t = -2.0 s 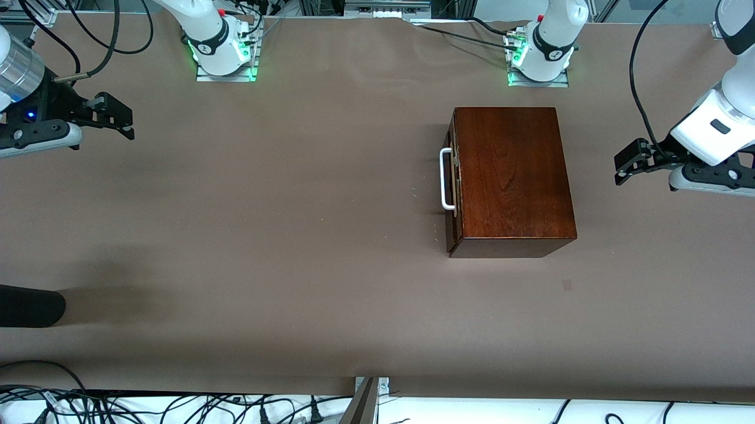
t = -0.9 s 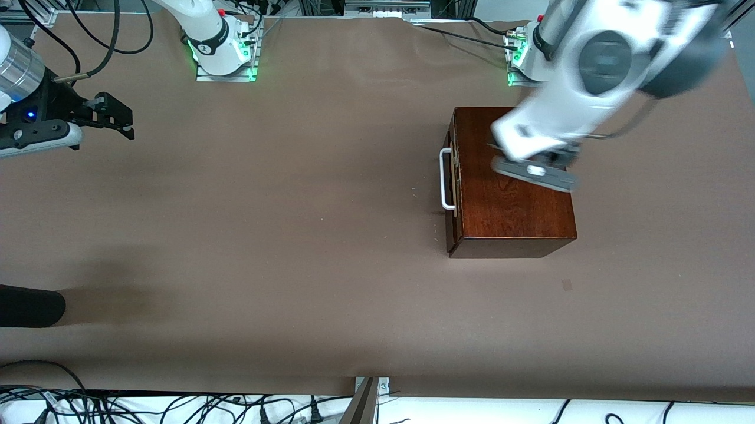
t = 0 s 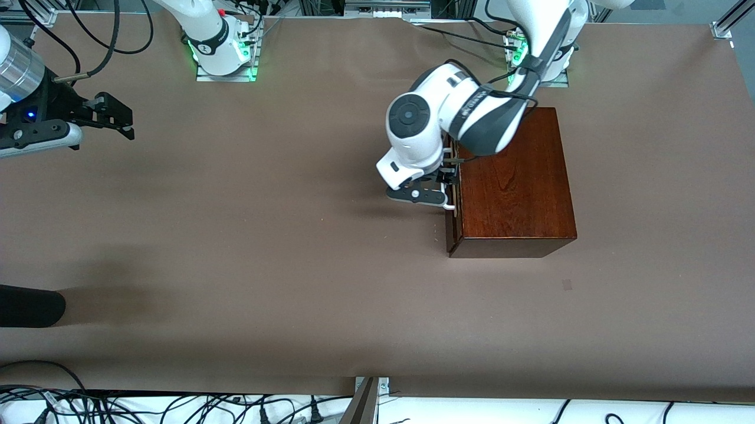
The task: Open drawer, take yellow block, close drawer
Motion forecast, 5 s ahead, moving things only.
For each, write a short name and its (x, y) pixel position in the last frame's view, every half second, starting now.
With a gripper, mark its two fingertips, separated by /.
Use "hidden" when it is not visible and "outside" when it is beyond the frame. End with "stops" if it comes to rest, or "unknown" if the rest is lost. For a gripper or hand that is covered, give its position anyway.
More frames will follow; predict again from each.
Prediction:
wooden drawer with white handle: (493, 180) (493, 180) (493, 180) (491, 180) (483, 180) (471, 180) (458, 180) stops
yellow block: hidden hidden hidden hidden (458, 164) (448, 164) (437, 164) stops
robot's left gripper: (411, 177)/(445, 182) (412, 181)/(445, 184) (418, 183)/(450, 183) (417, 179)/(449, 178) (408, 184)/(439, 183) (382, 181)/(415, 181) (372, 179)/(404, 179) (369, 181)/(403, 180) (422, 182)/(464, 177) (512, 180)/(560, 179) (582, 189)/(632, 195)
robot's right gripper: (81, 146)/(131, 137) (81, 146)/(131, 137) (81, 146)/(131, 137) (81, 146)/(131, 137) (81, 146)/(131, 137) (81, 146)/(131, 137) (81, 146)/(131, 137) (81, 146)/(131, 137) (81, 147)/(131, 138) (101, 157)/(149, 147) (140, 160)/(185, 146)

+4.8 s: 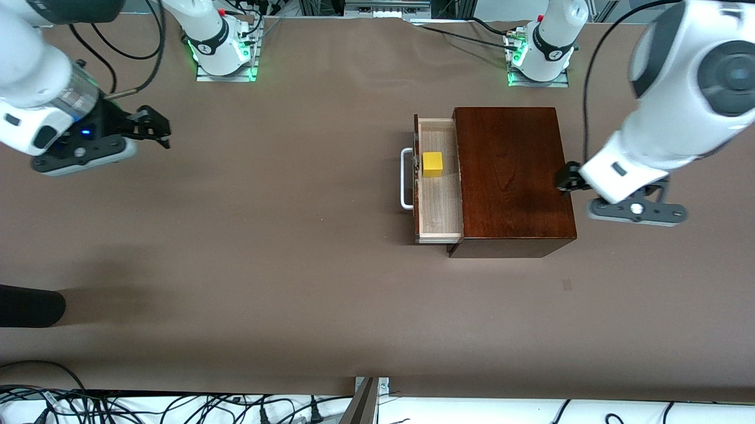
yellow block: (433, 164) (433, 164) (433, 164) (433, 164) (433, 164) (433, 164) (433, 164) (433, 164) (433, 164) (432, 162) (415, 149)
robot's left gripper: (564, 190)/(613, 194) (614, 184)/(664, 186) (611, 166)/(659, 167) stops
robot's right gripper: (117, 158)/(165, 146) (222, 153)/(258, 127) (358, 122)/(376, 89) (434, 141)/(441, 111) (436, 154)/(437, 124) (434, 167)/(433, 138) (434, 174)/(433, 145) (433, 178)/(433, 149) (434, 177)/(433, 160) (434, 175)/(433, 158) (424, 156)/(425, 138)

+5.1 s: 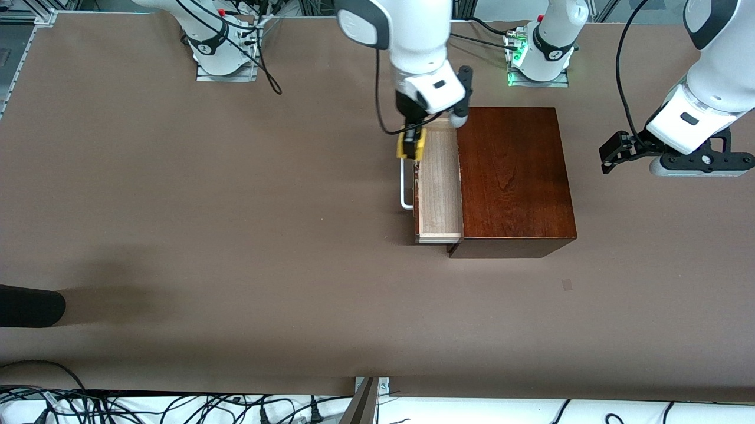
yellow block: (410, 145) (345, 174) (243, 196) (212, 200) (200, 203) (212, 204) (218, 204) stops
robot's left gripper: (606, 169)/(654, 169) (606, 168)/(653, 169) (598, 167)/(647, 169) (531, 159)/(579, 171) (422, 129)/(458, 150) (353, 124)/(384, 147) (342, 123)/(372, 148) (357, 131)/(374, 165) (379, 145)/(387, 179) (387, 161)/(390, 192) (403, 164)/(402, 196)
robot's right gripper: (412, 158)/(416, 139) (335, 188)/(350, 169) (232, 204)/(255, 188) (180, 209)/(203, 199) (191, 208)/(212, 204) (203, 206)/(222, 205) (210, 205)/(228, 205) (212, 207)/(230, 206) (206, 210)/(232, 208) (193, 201)/(228, 196) (153, 175)/(194, 167)

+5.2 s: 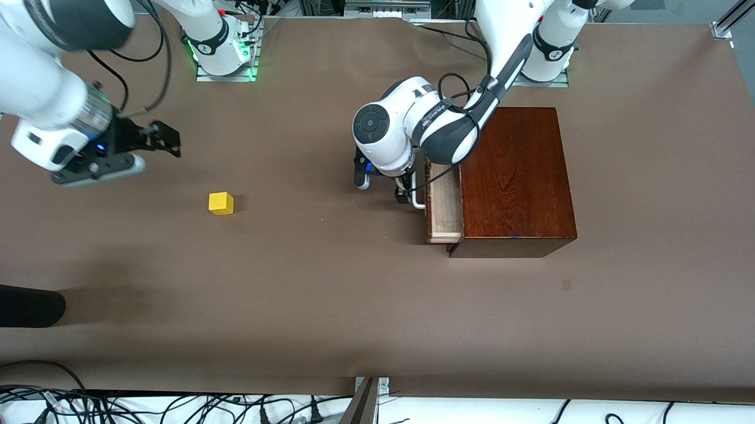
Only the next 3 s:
wooden drawer with white handle: (466, 180) (491, 180) stops
robot's left gripper: (411, 164)/(409, 196) (435, 164)/(434, 196) (439, 165)/(438, 198) (423, 157)/(424, 193) (542, 207)/(559, 249) (618, 211)/(660, 247) (621, 179)/(674, 187)
robot's right gripper: (133, 163)/(176, 153) (102, 141)/(147, 130) (98, 142)/(145, 130) (96, 144)/(142, 132) stops

